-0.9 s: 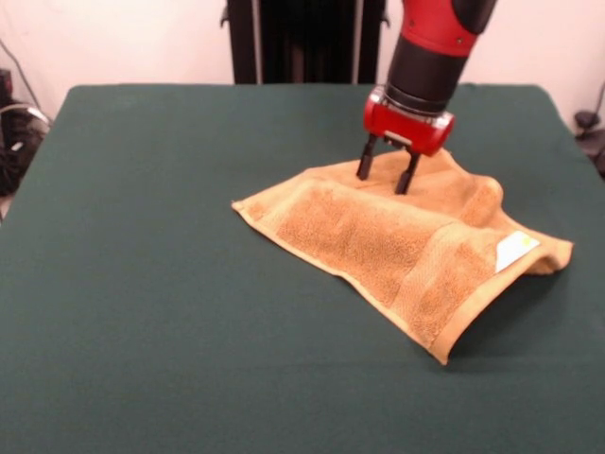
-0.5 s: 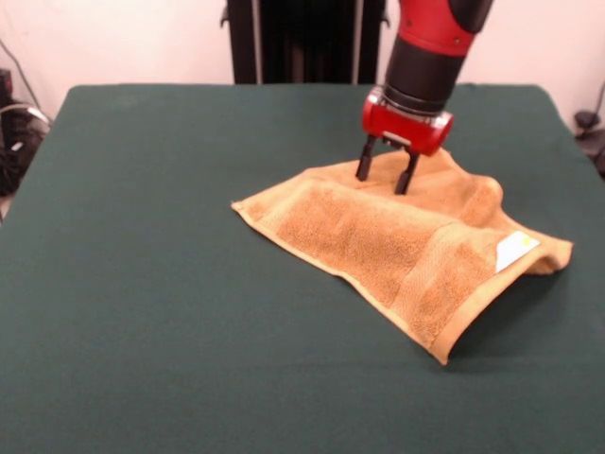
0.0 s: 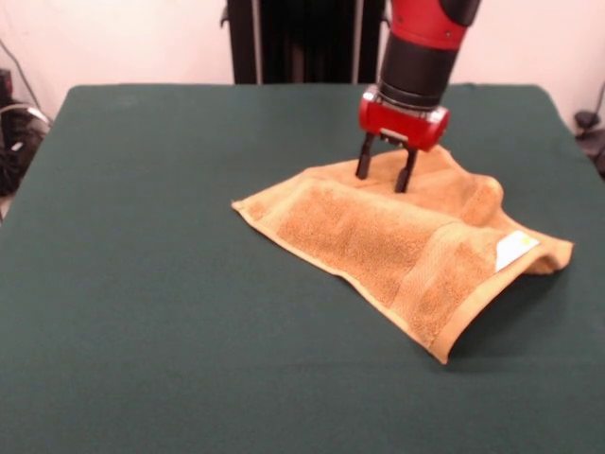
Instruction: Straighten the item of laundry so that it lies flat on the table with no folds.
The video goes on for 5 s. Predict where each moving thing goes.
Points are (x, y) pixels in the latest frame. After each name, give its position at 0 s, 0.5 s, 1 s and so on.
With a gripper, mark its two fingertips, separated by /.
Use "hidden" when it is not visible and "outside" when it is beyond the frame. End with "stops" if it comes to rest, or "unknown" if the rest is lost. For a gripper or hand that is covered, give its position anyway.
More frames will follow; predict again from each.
gripper: (395, 190)/(366, 178) (395, 188)/(366, 177) (396, 187)/(368, 175) (402, 176)/(374, 165) (407, 171)/(380, 160) (408, 166)/(381, 155) (415, 155)/(388, 144) (439, 131)/(411, 122) (442, 132)/(415, 122) (442, 135)/(415, 123) (439, 118)/(411, 104)

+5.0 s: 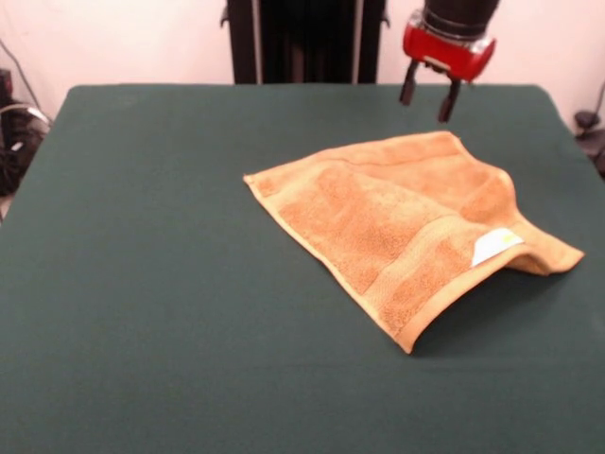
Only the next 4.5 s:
orange towel: (410, 223) (410, 223) (410, 223) (410, 224) (408, 228) (401, 236) (390, 242) stops
gripper: (438, 118)/(410, 105) (434, 148)/(404, 134) (411, 180)/(382, 165) (389, 210)/(361, 194) (395, 230)/(366, 214) (379, 233)/(350, 216) (272, 223)/(247, 205) (204, 206)/(180, 188) (162, 151)/(136, 135) (109, 83)/(83, 69)

